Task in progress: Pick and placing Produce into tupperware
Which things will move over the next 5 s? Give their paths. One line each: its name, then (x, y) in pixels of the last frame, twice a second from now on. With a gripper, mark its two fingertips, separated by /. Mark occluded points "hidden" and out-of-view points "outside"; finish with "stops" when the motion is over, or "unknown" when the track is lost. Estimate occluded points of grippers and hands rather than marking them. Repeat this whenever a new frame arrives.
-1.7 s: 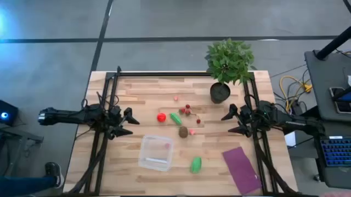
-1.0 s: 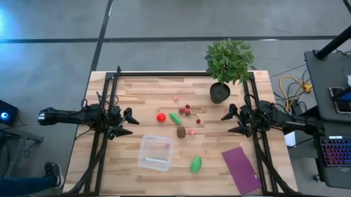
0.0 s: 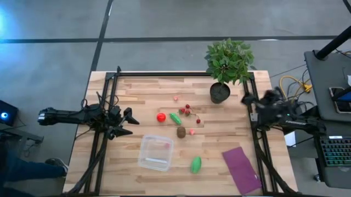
robot's left gripper: (139, 124)/(134, 133) (140, 124)/(134, 133) (134, 111)/(126, 115) (128, 102)/(120, 107) (146, 122)/(144, 128) (154, 122)/(152, 133) (155, 127)/(153, 138) (155, 131)/(153, 141) (156, 131)/(155, 141) stops
robot's right gripper: (263, 105)/(248, 97) (224, 108)/(216, 104) (197, 117)/(195, 112) (189, 112)/(186, 108) (186, 117)/(187, 108) (192, 116)/(195, 107) stops

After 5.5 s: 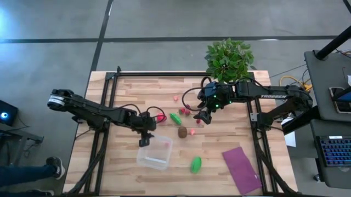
clear plastic container: (155, 152) (152, 154) (150, 157) (146, 159) (149, 159) stops
robot's left gripper: (155, 131)/(155, 135) (154, 134)/(154, 134) (151, 138)/(151, 138) (142, 145)/(142, 145) (143, 144)/(144, 147) (140, 143)/(141, 148) (145, 134)/(145, 139) (147, 133)/(147, 137) stops
robot's right gripper: (194, 118)/(198, 108) (194, 118)/(198, 108) (194, 117)/(198, 107) (194, 117)/(198, 107) (194, 122)/(198, 112) (187, 135)/(188, 123) (178, 134)/(177, 121) (175, 134)/(175, 122) (175, 144)/(174, 133) (172, 148)/(168, 137) (167, 149)/(164, 138)

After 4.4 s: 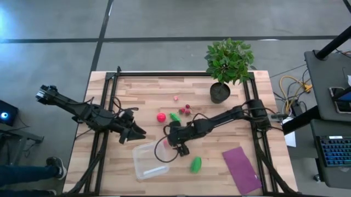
small pink fruit: (165, 143) hidden hidden hidden hidden hidden hidden hidden (160, 146) (155, 152) hidden
robot's left gripper: (145, 132)/(144, 135) (146, 132)/(145, 136) (146, 131)/(146, 135) (147, 132)/(146, 136) (147, 132)/(146, 136) (147, 132)/(146, 136) (147, 131)/(147, 135) (147, 131)/(146, 136) (140, 139)/(140, 144) (137, 145)/(136, 151) (138, 149)/(137, 154)
robot's right gripper: (172, 148)/(169, 136) (167, 149)/(164, 138) (167, 147)/(165, 138) (164, 145)/(163, 137) (165, 144)/(164, 139) (166, 143)/(165, 140) (165, 136)/(165, 132) (165, 138)/(165, 134) (160, 147)/(159, 143) (154, 152)/(153, 147) (160, 149)/(159, 140)

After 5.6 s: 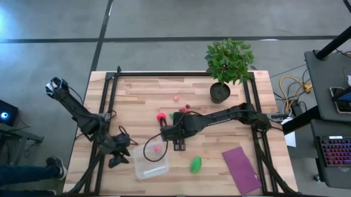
clear plastic container: (151, 160) (151, 160) (154, 158) (157, 157) stops
small pink fruit: (157, 148) (157, 148) (162, 147) stops
robot's left gripper: (129, 157)/(128, 163) (128, 156)/(129, 162) (139, 156)/(140, 162) (141, 146)/(142, 152) (134, 141)/(135, 147) (134, 139)/(135, 146) (133, 135)/(134, 142) (132, 128)/(132, 135) (130, 126)/(130, 133) (129, 124)/(129, 131) (129, 124)/(129, 131)
robot's right gripper: (176, 136)/(176, 128) (176, 126)/(177, 117) (185, 119)/(186, 110) (196, 123)/(198, 116) (208, 145)/(213, 139) (202, 155)/(210, 153) (200, 158)/(208, 158) (194, 166)/(205, 168) (192, 164)/(203, 166) (190, 161)/(200, 164) (190, 166)/(198, 168)

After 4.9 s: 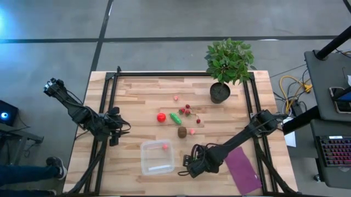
green oval vegetable: hidden hidden (169, 152) (157, 155) (149, 159) stops
robot's left gripper: (129, 124)/(129, 131) (129, 124)/(129, 131) (129, 123)/(129, 130) (127, 121)/(127, 127) (125, 118)/(125, 125) (124, 118)/(123, 125) (123, 110)/(122, 117) (130, 116)/(129, 122) (132, 117)/(132, 123) stops
robot's right gripper: (190, 166)/(199, 168) (180, 164)/(188, 165) (164, 151)/(171, 150) (153, 158)/(162, 154) (175, 137)/(187, 133) (176, 132)/(188, 127) (169, 123)/(181, 118) (171, 110)/(182, 105) (172, 100)/(182, 96) (173, 94)/(183, 92) (170, 97)/(179, 95)

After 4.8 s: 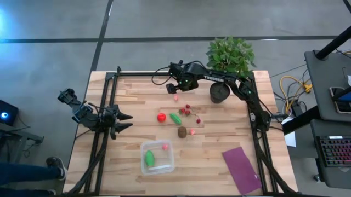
robot's right gripper: (173, 94)/(183, 91) (164, 105)/(174, 103) (166, 120)/(178, 119) (182, 129)/(194, 129) (192, 131)/(204, 134) (193, 125)/(204, 124) (196, 123)/(203, 122) (197, 120)/(203, 119) (197, 120)/(201, 119) (188, 123)/(191, 122) (158, 147)/(161, 144)

